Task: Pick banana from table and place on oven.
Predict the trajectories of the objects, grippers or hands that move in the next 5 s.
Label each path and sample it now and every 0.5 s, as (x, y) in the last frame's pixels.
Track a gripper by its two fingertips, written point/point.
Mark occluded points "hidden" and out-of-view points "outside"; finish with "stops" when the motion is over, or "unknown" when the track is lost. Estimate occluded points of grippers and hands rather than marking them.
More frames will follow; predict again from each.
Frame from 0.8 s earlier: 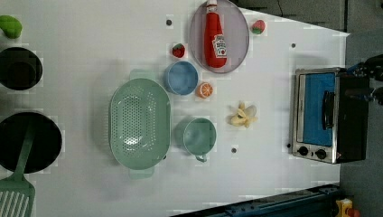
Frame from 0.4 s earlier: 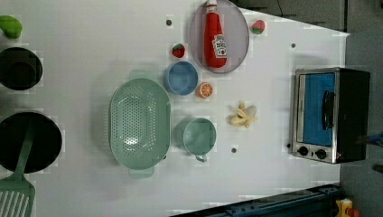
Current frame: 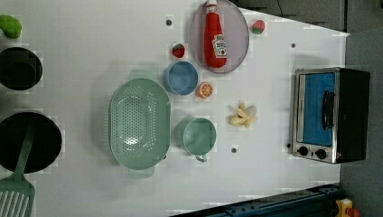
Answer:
peeled toy banana: (242, 116) (242, 116) (242, 116) (242, 116) (242, 116) (244, 113) (251, 110) (319, 105) (378, 101) (375, 107) (372, 120)
black robot gripper: outside (280, 109)/(297, 130) (267, 100)/(282, 120) (251, 101)/(266, 120) (237, 111)/(251, 129) (239, 113)/(249, 124) (243, 111)/(250, 119) outside outside (364, 113)/(374, 121) (368, 120)/(378, 128)

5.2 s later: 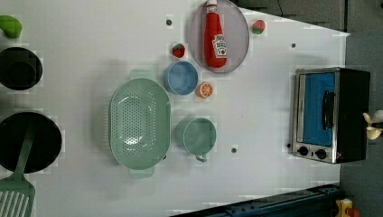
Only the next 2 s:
peeled toy banana: (375, 125) (365, 129) (356, 132) stops
black robot gripper: (371, 125)/(381, 132) (372, 117)/(381, 132) (373, 110)/(381, 132) outside outside

